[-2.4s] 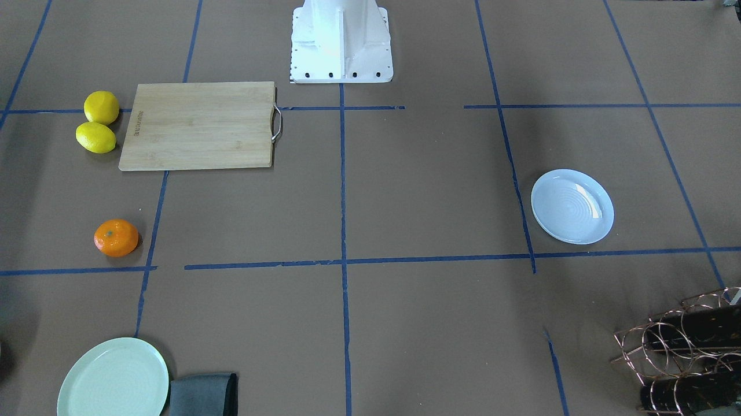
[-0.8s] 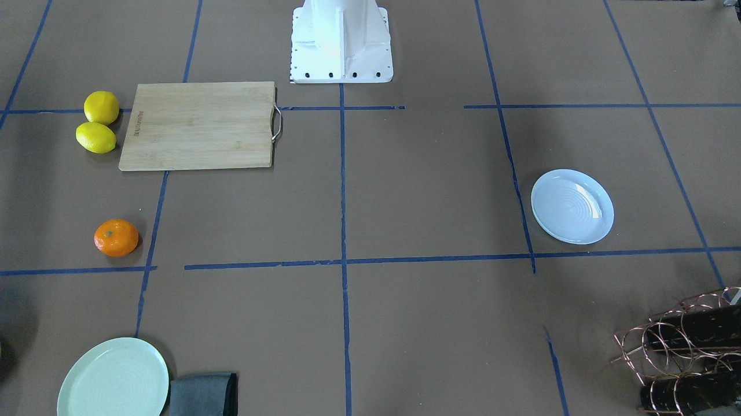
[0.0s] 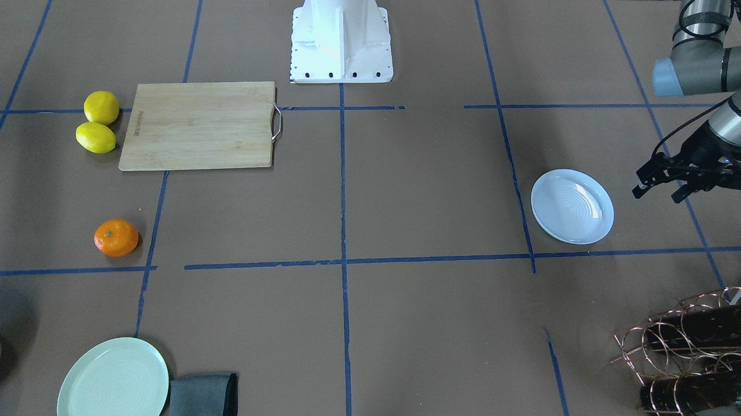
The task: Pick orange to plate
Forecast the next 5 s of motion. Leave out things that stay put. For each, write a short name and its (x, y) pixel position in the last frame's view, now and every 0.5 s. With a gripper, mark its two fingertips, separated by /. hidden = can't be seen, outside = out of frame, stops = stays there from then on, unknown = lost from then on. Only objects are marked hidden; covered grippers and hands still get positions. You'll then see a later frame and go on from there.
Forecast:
pale blue plate: (572, 207) (572, 207) (572, 207) (571, 207) (571, 207) (566, 212) (550, 216) (518, 215) (486, 214) (413, 208) (351, 205)
robot's left gripper: (673, 201)/(636, 196) (642, 208)/(609, 205) (629, 211)/(597, 209) (620, 215)/(590, 214) (613, 217)/(589, 216) (607, 217)/(590, 216) (598, 216)/(597, 216) (590, 202)/(589, 202) (556, 211)/(556, 211) (448, 203)/(447, 203) (383, 197)/(382, 197)
robot's right gripper: outside outside outside outside outside outside outside outside outside outside (13, 170)/outside

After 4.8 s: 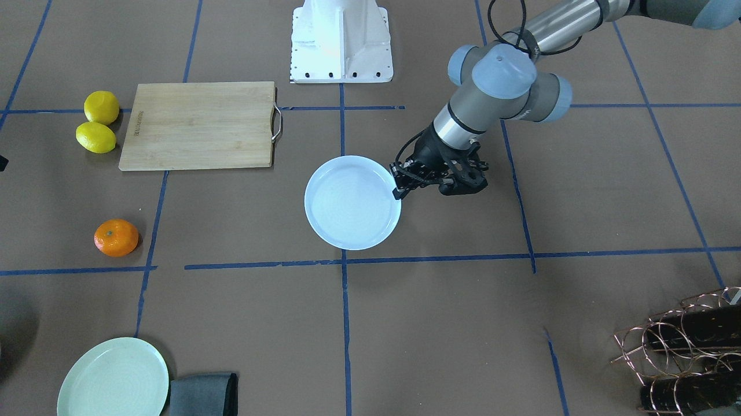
pale blue plate: (353, 202) (349, 208) (345, 214) stops
orange: (116, 238) (116, 238) (116, 238) (116, 238) (116, 238) (116, 238) (116, 238) (116, 238) (121, 240) (125, 243) (141, 244)
robot's left gripper: (398, 196)/(397, 196) (382, 199)/(381, 199) (390, 201)/(383, 202) (423, 193)/(386, 191) (447, 190)/(405, 187) (454, 190)/(412, 187) (458, 192)/(415, 189) (458, 193)/(416, 189) (458, 192)/(416, 188) (465, 195)/(422, 192) (518, 209)/(472, 201)
robot's right gripper: (4, 168)/outside (17, 170)/outside (22, 171)/outside (51, 180)/(4, 183) (86, 206)/(39, 211) (134, 225)/(87, 233) (136, 228)/(90, 238) (135, 233)/(89, 243) (137, 235)/(92, 244) (139, 240)/(102, 248) (160, 239)/(123, 247)

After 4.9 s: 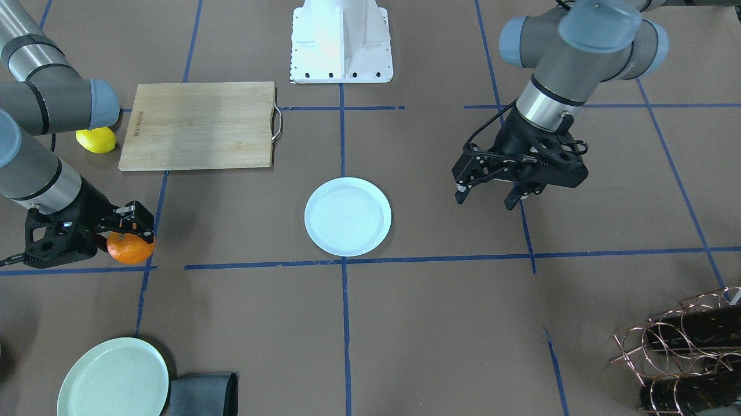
orange: (130, 245) (202, 236) (274, 228) (346, 219) (355, 221) stops
robot's left gripper: (505, 207)/(460, 200) (592, 215)/(543, 204) (635, 217)/(585, 206) (642, 217)/(591, 207) (643, 216)/(592, 204) (665, 213)/(616, 202) outside/(704, 189) outside outside outside outside
robot's right gripper: (152, 239)/(114, 248) (240, 227)/(205, 229) (343, 223)/(309, 220) (369, 221)/(337, 216) (361, 219)/(320, 213) (267, 205)/(218, 201) (139, 201)/(83, 205) (5, 191)/outside outside outside outside

